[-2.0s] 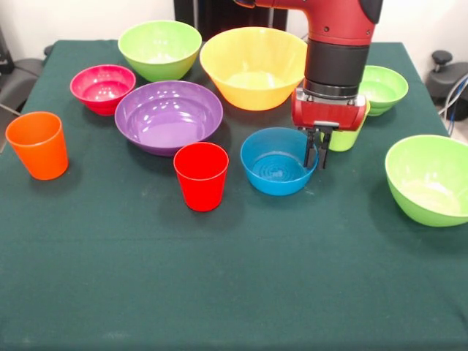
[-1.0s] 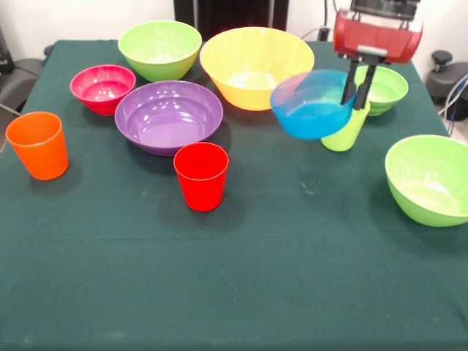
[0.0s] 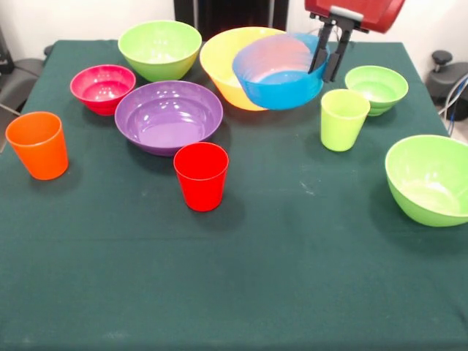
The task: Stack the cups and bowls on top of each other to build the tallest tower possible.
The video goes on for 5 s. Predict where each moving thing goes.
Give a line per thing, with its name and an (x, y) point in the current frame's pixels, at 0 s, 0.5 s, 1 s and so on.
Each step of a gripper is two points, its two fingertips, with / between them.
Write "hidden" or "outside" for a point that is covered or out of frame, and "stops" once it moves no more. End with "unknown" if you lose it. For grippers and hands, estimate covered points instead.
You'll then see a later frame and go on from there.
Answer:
translucent blue bowl: (281, 71) (265, 91) (211, 133) (191, 149) (192, 148) (198, 137) (197, 120) (193, 116) (191, 125) (194, 134) (199, 137)
robot gripper: (311, 73)/(328, 82) (300, 93)/(320, 102) (245, 139)/(266, 151) (225, 156)/(246, 169) (225, 156)/(246, 169) (232, 143)/(254, 156) (231, 124)/(253, 138) (225, 120)/(245, 135) (221, 129)/(241, 143) (223, 137)/(242, 151) (228, 141)/(247, 154)

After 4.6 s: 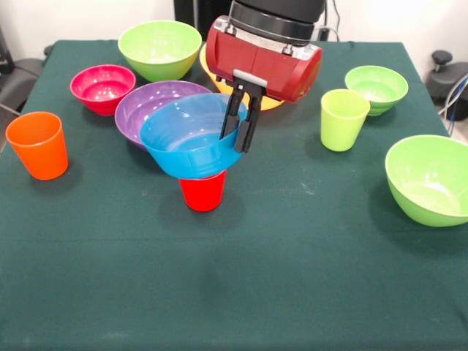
translucent blue bowl: (195, 135) (200, 137) (201, 138) (204, 139) (207, 140) (211, 145) (212, 145) (205, 123) (203, 100) stops
robot gripper: (223, 139)/(242, 152) (229, 142)/(248, 154) (230, 143)/(249, 155) (232, 144)/(251, 156) (236, 145)/(255, 157) (242, 150)/(262, 161) (242, 150)/(263, 161) (234, 127)/(252, 139) (232, 101)/(251, 113) (233, 96)/(252, 109) (233, 100)/(252, 112)

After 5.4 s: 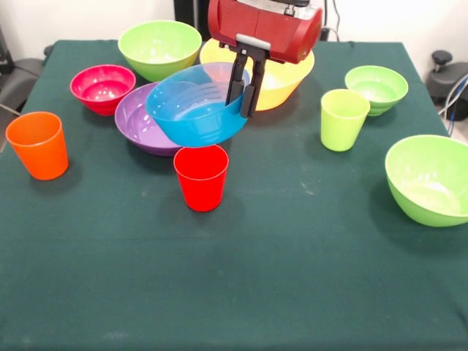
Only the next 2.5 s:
translucent blue bowl: (198, 105) (194, 107) (192, 114) (190, 127) (190, 136) (191, 132)
robot gripper: (228, 105)/(247, 118) (224, 108)/(242, 119) (222, 116)/(240, 128) (220, 129)/(238, 140) (219, 137)/(237, 148) (219, 135)/(237, 146)

